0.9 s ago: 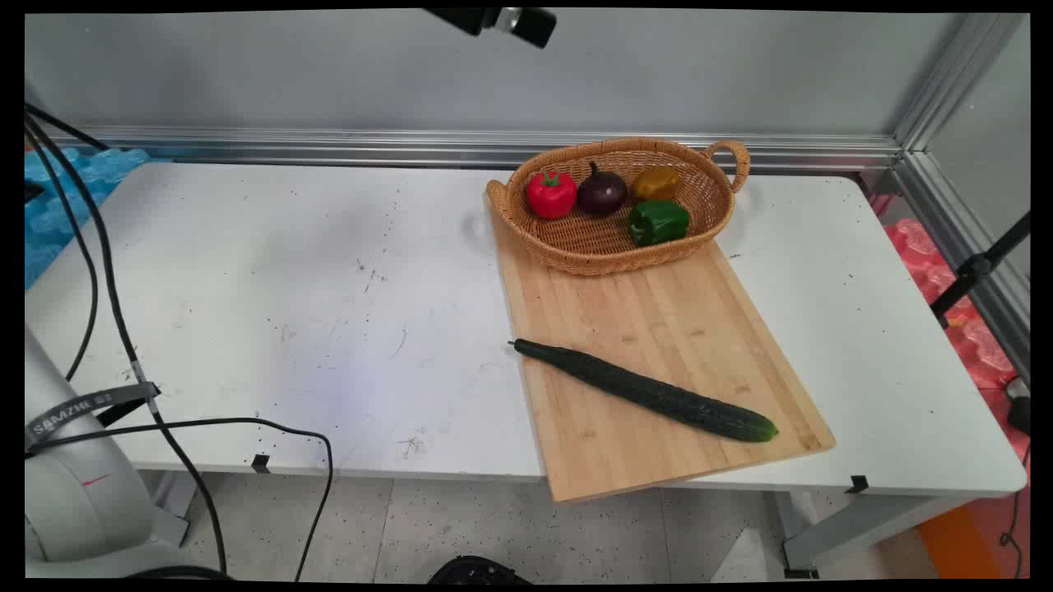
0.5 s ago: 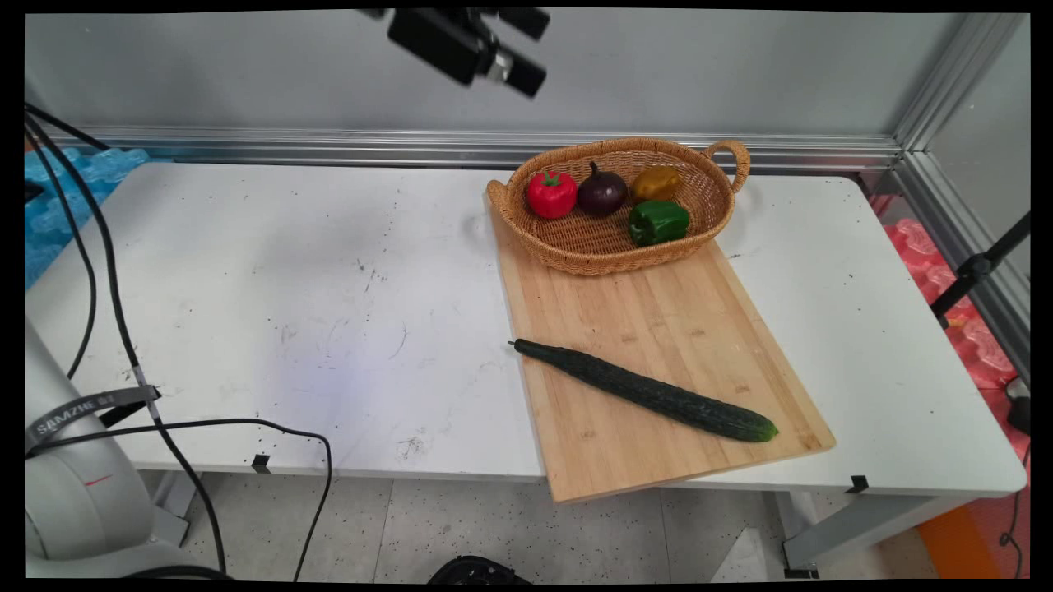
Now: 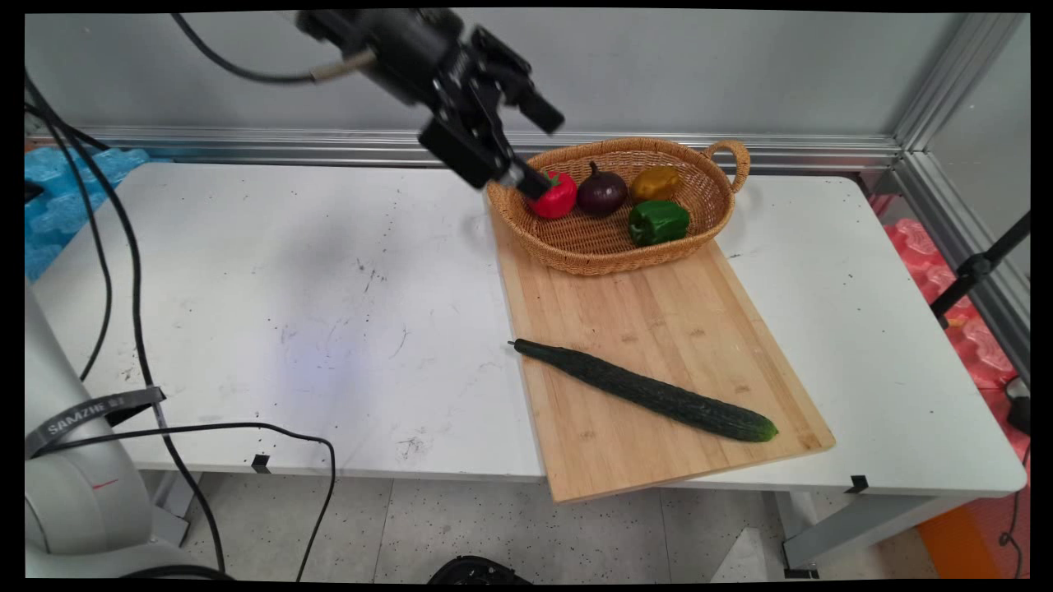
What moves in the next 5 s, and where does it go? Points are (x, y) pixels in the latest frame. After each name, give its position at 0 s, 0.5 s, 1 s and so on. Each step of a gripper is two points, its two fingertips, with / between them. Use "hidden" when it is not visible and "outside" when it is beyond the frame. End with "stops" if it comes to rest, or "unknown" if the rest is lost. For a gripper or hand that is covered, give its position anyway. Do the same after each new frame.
green cucumber: (647, 391) (647, 391) (647, 391) (647, 391) (647, 391) (647, 391) (648, 386) (651, 372) (656, 344) (663, 270) (666, 181)
black robot gripper: (543, 191)/(556, 125) (568, 267)/(583, 200) (590, 330)/(607, 264) (609, 375)/(628, 312) (625, 410)/(644, 349) (635, 422)/(652, 368) (640, 416)/(655, 372) (643, 395)/(655, 356) (648, 361)/(656, 326) (659, 285)/(661, 253) (670, 197)/(666, 168)

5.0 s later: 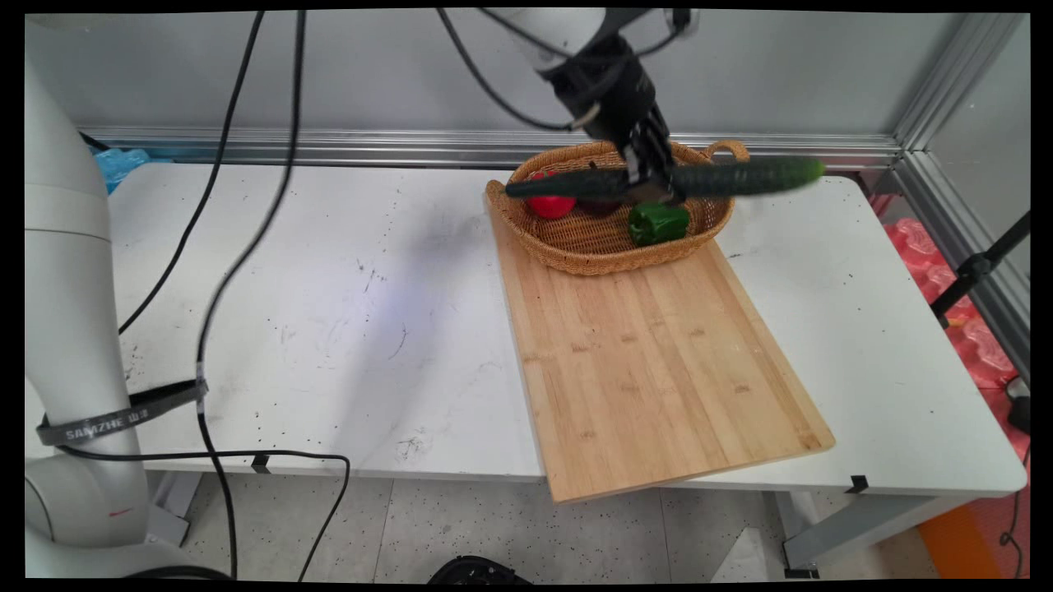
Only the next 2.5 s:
green cucumber: (666, 181) (663, 127) (666, 123) (665, 151) (657, 170) (647, 183)
black robot gripper: (670, 197)/(666, 168) (679, 143)/(665, 117) (684, 133)/(665, 112) (681, 156)/(663, 138) (674, 175)/(656, 157) (665, 190)/(647, 172)

